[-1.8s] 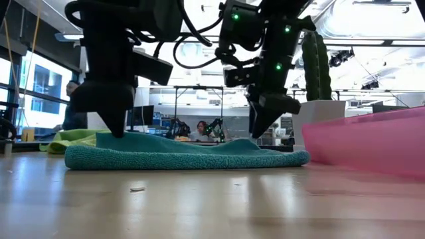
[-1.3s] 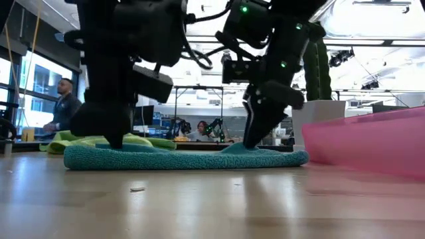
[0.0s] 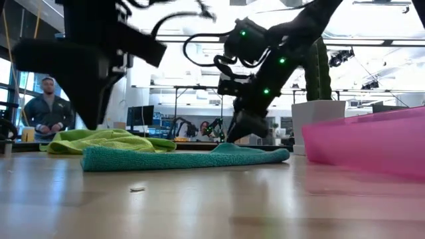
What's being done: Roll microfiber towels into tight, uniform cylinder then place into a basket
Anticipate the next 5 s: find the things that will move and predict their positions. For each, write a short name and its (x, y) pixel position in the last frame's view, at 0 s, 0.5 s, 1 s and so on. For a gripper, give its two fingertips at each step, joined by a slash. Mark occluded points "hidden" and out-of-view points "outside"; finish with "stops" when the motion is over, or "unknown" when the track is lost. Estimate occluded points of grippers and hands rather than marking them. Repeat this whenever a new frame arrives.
teal microfiber towel: (184, 159) (178, 160) (173, 161) (205, 167) (205, 166) (205, 166) (205, 166) (205, 166) (205, 166) (208, 166) (217, 166)
small wood chip: (137, 190) (137, 190) (137, 190) (244, 202) stops
robot's left gripper: (99, 109)/(94, 113) (139, 122)/(132, 127) (130, 151)/(124, 155) (213, 122)/(212, 120) (139, 101)/(128, 100) (100, 79)/(88, 79) (128, 66)/(123, 62) (140, 59)/(130, 56) (148, 117)/(134, 119) (155, 161)/(143, 164) (158, 159)/(149, 160)
robot's right gripper: (229, 141)/(229, 135) (250, 142)/(253, 140) (248, 153)/(254, 150) (222, 144)/(226, 140) (257, 117)/(252, 116) (303, 61)/(292, 68) (298, 110)/(292, 107) (285, 86)/(273, 90) (302, 144)/(282, 140) (316, 173)/(293, 168) (321, 183)/(295, 178)

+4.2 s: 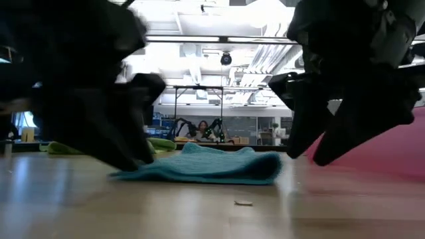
teal microfiber towel: (203, 166) (212, 166) (217, 166) (216, 166) (216, 167) (216, 167) (217, 168) (217, 169) (217, 168) (217, 165) (197, 156)
robot's left gripper: (152, 148)/(138, 153) (158, 159)/(148, 160) (148, 166)/(140, 166) (149, 168)/(143, 164) (159, 162)/(154, 158) (165, 156)/(159, 149) (167, 151)/(161, 143) (160, 124)/(134, 115) (160, 135)/(126, 146) (171, 163)/(146, 176) (134, 166)/(133, 166)
robot's right gripper: (311, 160)/(289, 154) (312, 179)/(289, 174) (335, 184)/(308, 180) (331, 176)/(303, 168) (337, 166)/(299, 156) (317, 173)/(275, 155) (304, 188)/(277, 175) (292, 185)/(291, 184) (291, 185)/(291, 185) (289, 184)/(289, 184) (285, 181)/(285, 181)

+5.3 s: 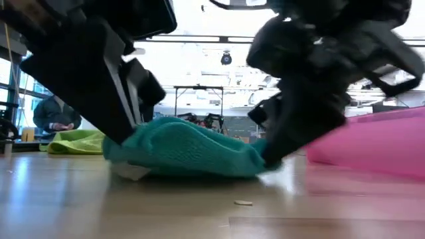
teal microfiber towel: (186, 150) (174, 148) (165, 155) (151, 159) (151, 159) (151, 159) (145, 158) (147, 155) (150, 153) (157, 154) (164, 156)
robot's left gripper: (132, 115)/(131, 114) (118, 114)/(118, 113) (111, 130)/(111, 130) (106, 136)/(106, 136) (106, 137)/(106, 137) (105, 137)/(105, 136) (93, 135)/(90, 131) (107, 64)/(84, 43) (119, 56)/(95, 38) (126, 60)/(105, 44) (139, 113)/(126, 114)
robot's right gripper: (259, 163)/(259, 163) (242, 133)/(242, 133) (217, 143)/(217, 144) (223, 109)/(218, 117) (226, 128)/(213, 125) (223, 170)/(207, 158) (218, 178)/(205, 167) (215, 176)/(208, 171) (209, 172)/(209, 172) (221, 153)/(221, 153) (222, 161)/(223, 161)

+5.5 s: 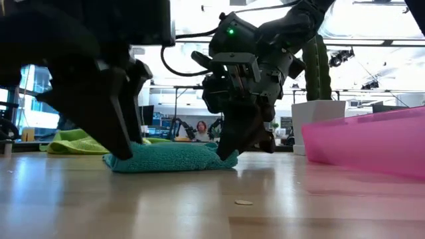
teal microfiber towel: (171, 157) (173, 158) (165, 158) (160, 157) (155, 157) (152, 158) (155, 152) (155, 151) (145, 168) (137, 165) (134, 160)
robot's left gripper: (139, 131)/(129, 135) (132, 138)/(132, 138) (117, 139)/(117, 139) (109, 131)/(109, 131) (122, 145)/(122, 145) (112, 143)/(112, 143) (117, 140)/(117, 140) (113, 87)/(113, 86) (70, 148)/(71, 147) (54, 161)/(55, 160) (54, 163)/(55, 162)
robot's right gripper: (221, 160)/(221, 160) (221, 159)/(222, 160) (231, 127)/(229, 131) (235, 121)/(227, 120) (229, 111)/(219, 109) (220, 133)/(199, 125) (223, 143)/(212, 140) (230, 134)/(230, 135) (212, 162)/(212, 162) (229, 115)/(213, 123) (214, 121)/(190, 116)

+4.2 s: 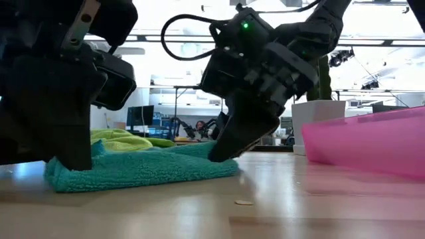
teal microfiber towel: (139, 169) (136, 163) (134, 162) (133, 165) (132, 169) (137, 164) (143, 156) (156, 147) (159, 151) (159, 150) (166, 152)
robot's left gripper: (62, 157)/(62, 155) (53, 163)/(54, 162) (55, 163)/(56, 161) (57, 162)/(57, 160) (63, 159)/(63, 157) (82, 150)/(82, 148) (73, 144)/(43, 109) (134, 89)/(113, 75) (131, 117)/(111, 118) (136, 77)/(113, 67) (121, 127)/(100, 129)
robot's right gripper: (212, 160)/(210, 163) (239, 93)/(214, 97) (206, 139)/(186, 132) (203, 176)/(185, 166) (216, 183)/(193, 174) (207, 183)/(206, 183) (214, 187)/(214, 187) (228, 175)/(228, 176) stops

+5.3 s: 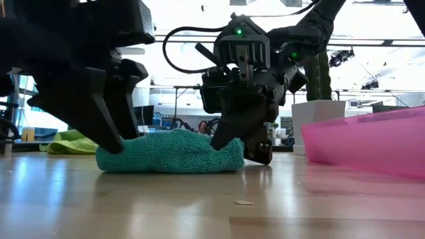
teal microfiber towel: (170, 153) (173, 155) (153, 159) (153, 158) (154, 158) (151, 160) (148, 162) (153, 160) (167, 153) (176, 154) (189, 156)
robot's left gripper: (138, 126)/(123, 131) (129, 159)/(116, 164) (86, 161)/(84, 159) (100, 158)/(100, 157) (105, 157)/(105, 156) (103, 155)/(102, 153) (103, 153)/(103, 151) (116, 152)/(106, 136) (123, 107)/(120, 104) (126, 101)/(112, 99) (157, 132)/(138, 141)
robot's right gripper: (225, 172)/(225, 172) (224, 169)/(225, 174) (242, 108)/(235, 117) (252, 105)/(238, 103) (241, 130)/(222, 125) (229, 157)/(206, 143) (229, 187)/(219, 179) (230, 190)/(230, 189) (236, 191)/(235, 191) (248, 189)/(248, 190) (255, 185)/(255, 187)

